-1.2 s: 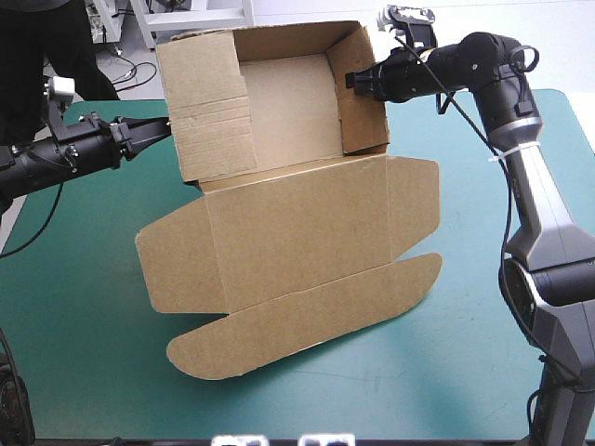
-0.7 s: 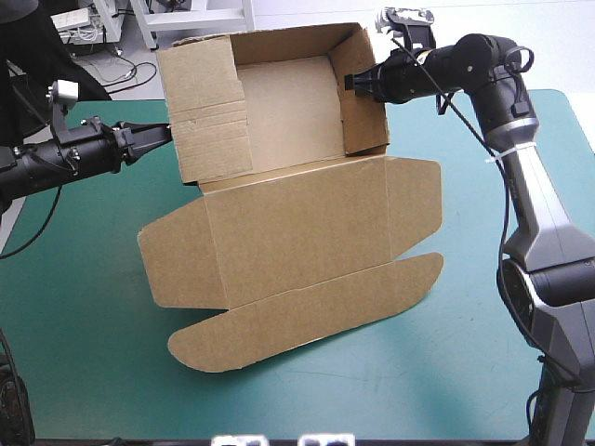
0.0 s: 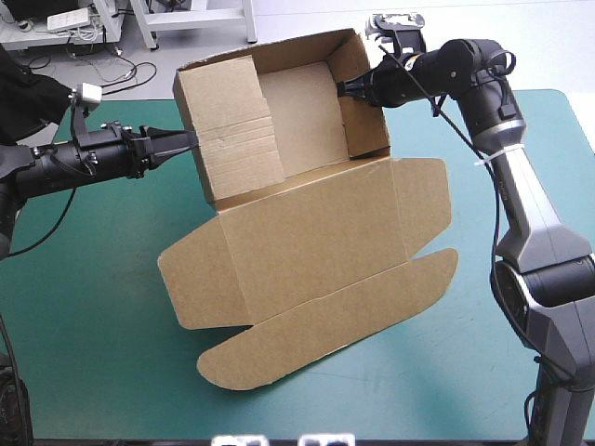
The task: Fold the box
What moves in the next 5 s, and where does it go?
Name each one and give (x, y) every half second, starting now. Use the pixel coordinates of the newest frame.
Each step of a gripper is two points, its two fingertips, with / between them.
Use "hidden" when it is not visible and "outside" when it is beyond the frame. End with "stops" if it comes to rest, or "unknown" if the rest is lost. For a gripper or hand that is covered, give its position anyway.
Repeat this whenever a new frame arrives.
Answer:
brown cardboard box: (302, 211) (293, 212) (270, 210) (255, 216) (251, 241) (258, 281) (279, 294) (291, 294) stops
left gripper: (197, 136)/(198, 144) (200, 138)/(201, 146) (188, 146)/(186, 154) (168, 148)/(159, 155) (168, 165)/(156, 170) (178, 197)/(170, 197) (201, 214)/(193, 214) (216, 218)/(206, 216) (220, 222)/(206, 219) (223, 223)/(201, 222) (176, 176)/(162, 186)
right gripper: (358, 98)/(371, 98) (352, 101)/(365, 100) (338, 108)/(350, 107) (329, 122)/(341, 121) (332, 145)/(343, 144) (338, 182)/(349, 180) (353, 198)/(363, 194) (359, 201)/(371, 197) (354, 203)/(373, 199) (353, 184)/(374, 183) (360, 167)/(382, 166)

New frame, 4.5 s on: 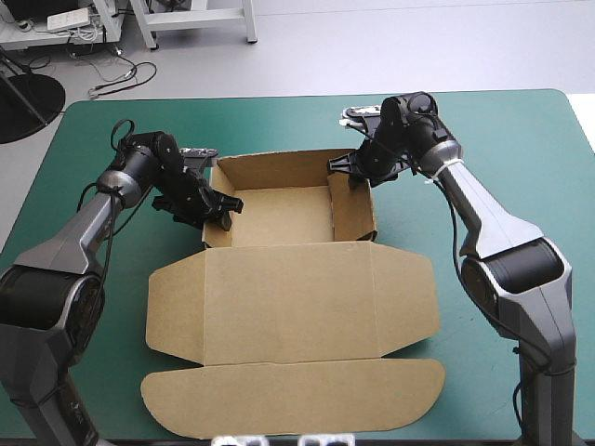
brown cardboard box: (292, 295) (292, 295) (292, 295) (292, 295) (311, 284) (438, 232) (472, 261) stops
left gripper: (227, 228)/(205, 225) (181, 180)/(166, 189) (134, 132)/(127, 153) (106, 270)/(91, 292) (122, 336)/(102, 350) (117, 320)/(97, 333) (117, 319)/(96, 332) (115, 317)/(95, 330) (114, 320)/(94, 333) (121, 338)/(100, 351) (124, 346)/(102, 361)
right gripper: (352, 186)/(374, 184) (359, 168)/(381, 167) (366, 151)/(388, 151) (354, 184)/(376, 182) (373, 181)/(384, 178) (535, 143)/(545, 144) (581, 195)/(593, 194) (574, 185)/(593, 185) (573, 176)/(589, 180) (538, 266)/(564, 264) (514, 326)/(541, 324)

